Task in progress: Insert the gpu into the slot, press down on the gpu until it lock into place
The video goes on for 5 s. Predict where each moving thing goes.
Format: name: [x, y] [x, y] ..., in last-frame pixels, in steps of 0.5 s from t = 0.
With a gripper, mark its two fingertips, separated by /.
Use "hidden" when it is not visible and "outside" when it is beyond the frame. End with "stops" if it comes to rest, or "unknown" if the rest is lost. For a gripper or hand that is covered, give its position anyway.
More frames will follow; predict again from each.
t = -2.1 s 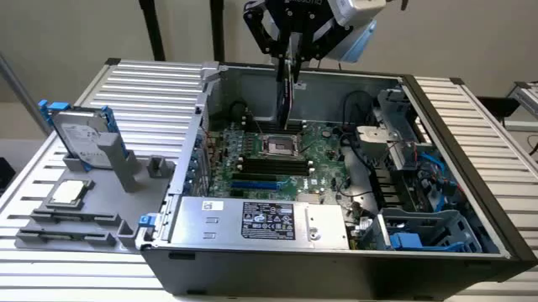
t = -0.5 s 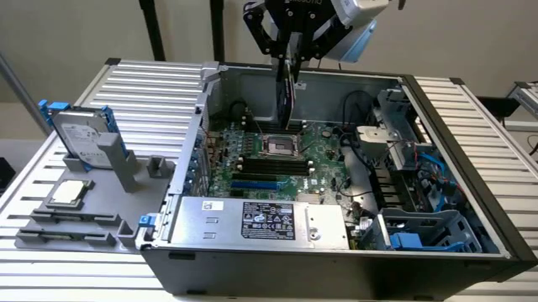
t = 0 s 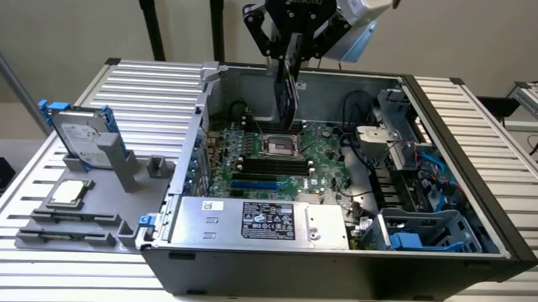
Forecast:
graphics card with black cooler: [285, 93] [284, 94] [283, 94] [282, 95] [281, 95] [279, 96] [277, 97] [275, 97] stops
gripper: [290, 76]/[279, 77] [289, 77]/[278, 78] [288, 78]/[278, 79] [287, 80]/[277, 81] [286, 82]/[277, 84] [285, 84]/[277, 87] [284, 86]/[276, 89] [284, 88]/[276, 92] [283, 90]/[276, 95] [282, 92]/[277, 97] [284, 94]/[279, 99]

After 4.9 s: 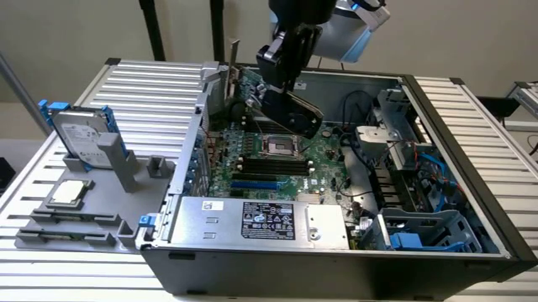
graphics card with black cooler: [274, 101] [276, 103] [278, 106] [282, 108] [280, 112] [278, 116] [275, 121] [272, 125] [271, 140] [268, 146] [265, 150]
gripper: [283, 94]/[278, 99] [285, 96]/[281, 101] [287, 97]/[284, 102] [291, 97]/[288, 103] [296, 98]/[296, 105] [293, 102]/[294, 108] [287, 107]/[287, 113] [281, 116]/[281, 123] [281, 130]/[281, 137] [280, 135]/[280, 142] [276, 138]/[276, 146]

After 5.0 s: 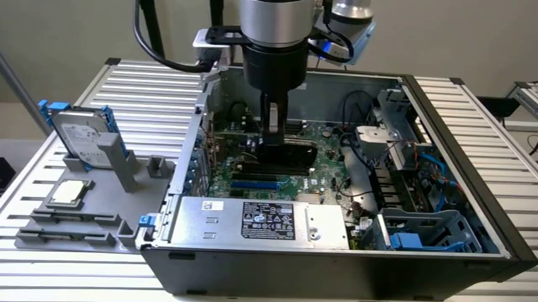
graphics card with black cooler: [265, 150] [262, 152] [258, 155] [255, 157] [253, 159] [253, 161] [252, 162] [251, 164] [251, 166] [253, 167] [254, 169]
gripper: [276, 138]/[276, 146] [274, 140]/[274, 147] [272, 142]/[272, 149] [269, 145]/[269, 151] [264, 148]/[264, 155] [264, 151]/[264, 158] [263, 154]/[263, 161] [263, 155]/[263, 162] [264, 156]/[263, 163] stops

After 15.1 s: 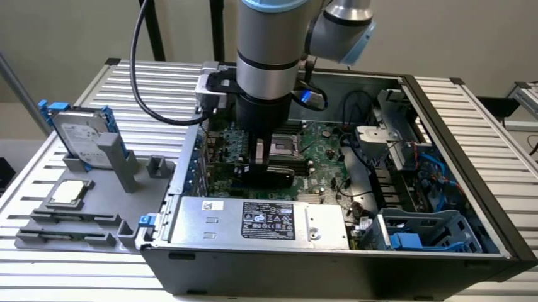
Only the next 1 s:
gripper: [261, 160]/[261, 170] [262, 152]/[262, 162] [262, 143]/[262, 153]

